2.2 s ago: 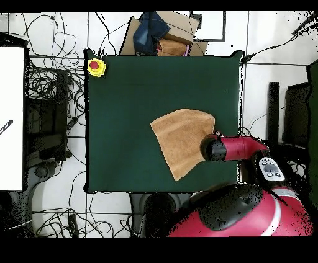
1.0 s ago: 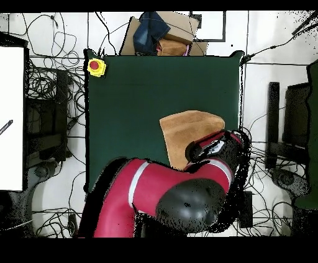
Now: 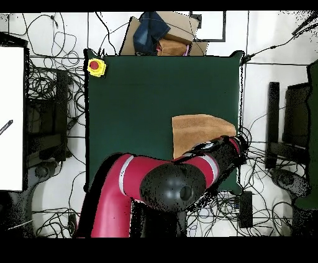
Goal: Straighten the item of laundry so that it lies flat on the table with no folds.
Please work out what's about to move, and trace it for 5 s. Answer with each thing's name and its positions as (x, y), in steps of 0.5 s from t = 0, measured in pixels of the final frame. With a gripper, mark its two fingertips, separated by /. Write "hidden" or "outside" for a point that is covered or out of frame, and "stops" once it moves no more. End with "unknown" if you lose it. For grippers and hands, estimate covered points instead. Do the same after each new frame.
gripper: (229, 149)/(229, 149) (231, 147)/(231, 147) (232, 146)/(232, 146) (230, 145)/(230, 145) (230, 146)/(230, 146) (226, 148)/(232, 144) (226, 148)/(232, 143) (224, 145)/(230, 141) (222, 139)/(228, 134) (224, 139)/(232, 135) (216, 140)/(224, 137)

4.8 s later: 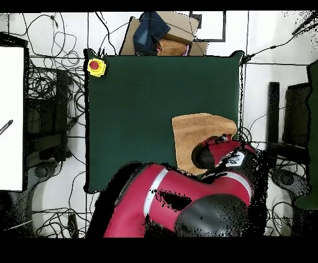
gripper: (221, 140)/(228, 136) (210, 140)/(218, 137) (199, 136)/(207, 133) (190, 132)/(198, 129) (183, 126)/(191, 123) (181, 124)/(189, 121) (177, 121)/(185, 118) (175, 118)/(184, 116) (175, 117)/(183, 115) (173, 123)/(181, 122) (172, 125)/(180, 124)

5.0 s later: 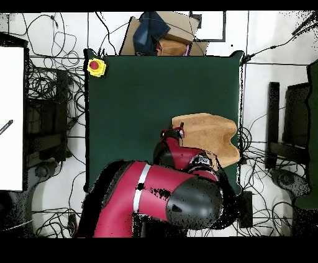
gripper: (172, 125)/(180, 123) (168, 122)/(176, 120) (165, 121)/(172, 119) (168, 124)/(176, 123) (170, 127)/(177, 125) (170, 125)/(177, 124) (170, 124)/(177, 122) stops

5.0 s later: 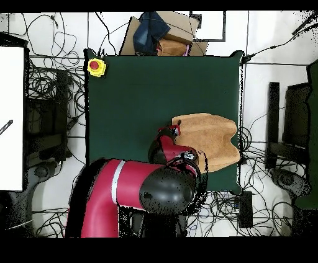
tan towel: (204, 144) (204, 144) (204, 144) (204, 144) (204, 144) (204, 144) (204, 144) (204, 144) (204, 143) (202, 141) (198, 137)
gripper: (170, 123)/(177, 121) (170, 123)/(177, 121) (170, 122)/(177, 121) (170, 122)/(177, 121) (170, 122)/(178, 121) (171, 122)/(175, 121) (173, 121)/(173, 121) (173, 121)/(173, 121) (172, 121)/(172, 121) (168, 118)/(168, 118) (162, 115)/(162, 115)

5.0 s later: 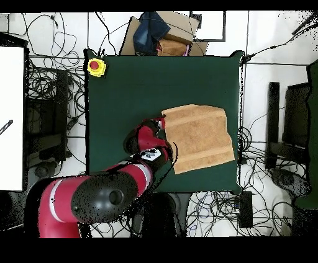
tan towel: (198, 137) (195, 135) (194, 135) (191, 133) (186, 131) stops
gripper: (162, 115)/(162, 115) (158, 115)/(158, 115) (156, 114)/(156, 114) (153, 112)/(153, 112) (147, 113)/(147, 113) (151, 116)/(151, 116) (152, 122)/(152, 122) (152, 123)/(152, 123) (151, 122)/(151, 122) (149, 117)/(149, 117) (148, 114)/(148, 114)

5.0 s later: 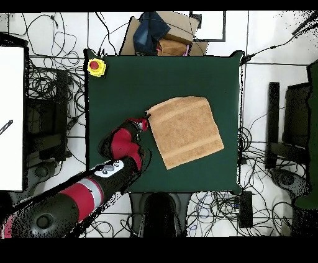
tan towel: (186, 131) (184, 131) (180, 131) (175, 131) (169, 131) (166, 131) (165, 131) (164, 131) (162, 131) stops
gripper: (148, 115)/(148, 115) (144, 116)/(144, 116) (139, 121)/(139, 121) (134, 124)/(134, 124) (125, 126)/(125, 126) (124, 125)/(124, 125) (124, 125)/(124, 125) (123, 126)/(123, 126) (120, 128)/(120, 128) (118, 129)/(118, 129) (117, 131)/(117, 131)

